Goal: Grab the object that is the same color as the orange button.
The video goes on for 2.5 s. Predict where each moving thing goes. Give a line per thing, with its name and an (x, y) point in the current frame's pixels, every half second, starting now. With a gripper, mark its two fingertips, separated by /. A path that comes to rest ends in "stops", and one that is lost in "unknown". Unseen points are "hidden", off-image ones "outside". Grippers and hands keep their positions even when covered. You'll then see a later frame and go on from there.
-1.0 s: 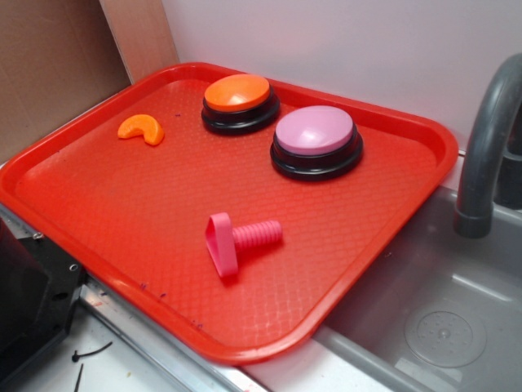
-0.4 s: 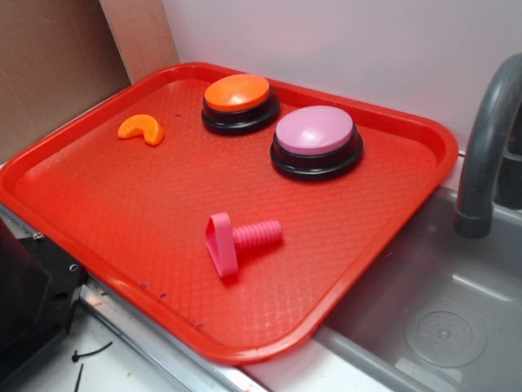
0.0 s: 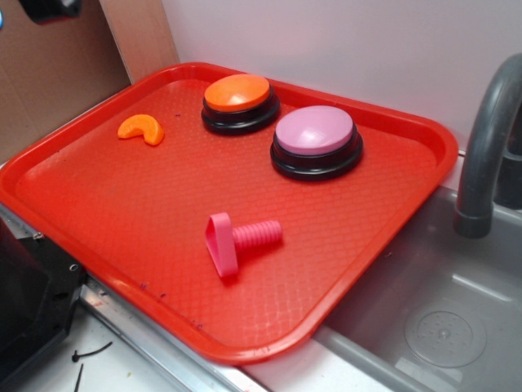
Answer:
robot's right gripper: (6, 28)/(68, 16) (60, 81)/(125, 59) (102, 116)/(159, 94) (126, 142)/(176, 123) (146, 137)/(178, 123) (147, 137)/(174, 126)

